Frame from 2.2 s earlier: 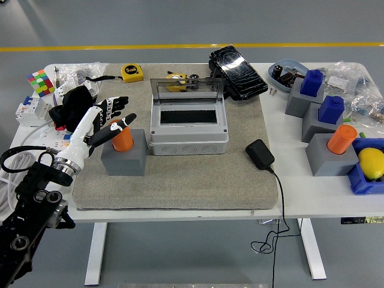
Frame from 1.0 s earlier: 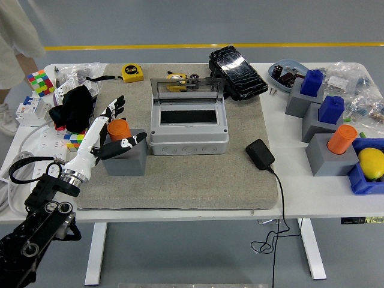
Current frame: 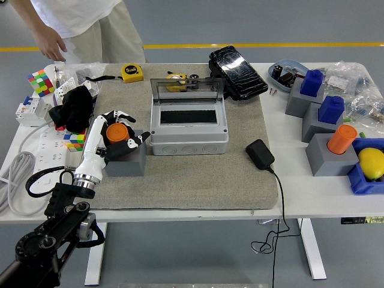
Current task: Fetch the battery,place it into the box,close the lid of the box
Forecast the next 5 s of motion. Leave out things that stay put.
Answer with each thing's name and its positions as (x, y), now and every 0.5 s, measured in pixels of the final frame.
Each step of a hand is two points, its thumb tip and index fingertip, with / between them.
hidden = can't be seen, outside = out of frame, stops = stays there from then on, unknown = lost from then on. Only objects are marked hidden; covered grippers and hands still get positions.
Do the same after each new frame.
orange cylindrical battery: (120, 137) (123, 134) (155, 118) (192, 114) (197, 114) (190, 115) (181, 118) (173, 118) stops
transparent box lid: (187, 89) (187, 89) (187, 89) (187, 89) (187, 89) (187, 89) (187, 87) (187, 86) (187, 86) (187, 88) (187, 97)
robot hand: (149, 133)/(135, 121) (150, 123)/(136, 125) (187, 124)/(172, 110) (219, 129)/(213, 106) (219, 132)/(219, 102) (213, 130)/(218, 94) (216, 128)/(224, 86) (228, 119)/(228, 74) (226, 101)/(219, 58) (221, 103)/(211, 63) (224, 119)/(215, 80)
human hand on the left: (66, 51)/(65, 61) (96, 36)/(92, 45) (101, 46)/(98, 52) (111, 41)/(110, 46) (119, 42)/(118, 48) (117, 46)/(115, 52) (115, 45)/(113, 51) (117, 46)/(115, 52) (117, 47)/(116, 53) (119, 46)/(117, 52) (120, 44)/(118, 50)
human hand on the right: outside (206, 12)/(209, 16) (206, 23)/(212, 31) (180, 63)/(184, 76) (179, 76)/(182, 90) (179, 75)/(182, 87) stops

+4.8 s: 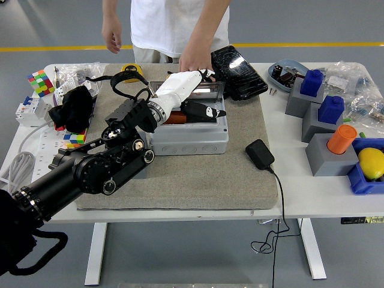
transparent box lid: (187, 92) (188, 106) (188, 112) stops
robot hand: (226, 113)/(214, 73) (223, 128)/(217, 91) (221, 136)/(215, 100) (177, 99)/(168, 72) (129, 73)/(119, 58) (112, 69)/(102, 57) (114, 72)/(104, 59) (115, 72)/(104, 60) (116, 73)/(105, 61) stops
human hand on the left: (120, 46)/(118, 52) (121, 41)/(119, 47) (109, 20)/(107, 25) outside outside outside outside outside outside outside outside
human hand on the right: (179, 72)/(184, 84) (181, 73)/(182, 89) (174, 76)/(181, 93) (96, 37)/(99, 47) outside outside outside outside outside outside outside

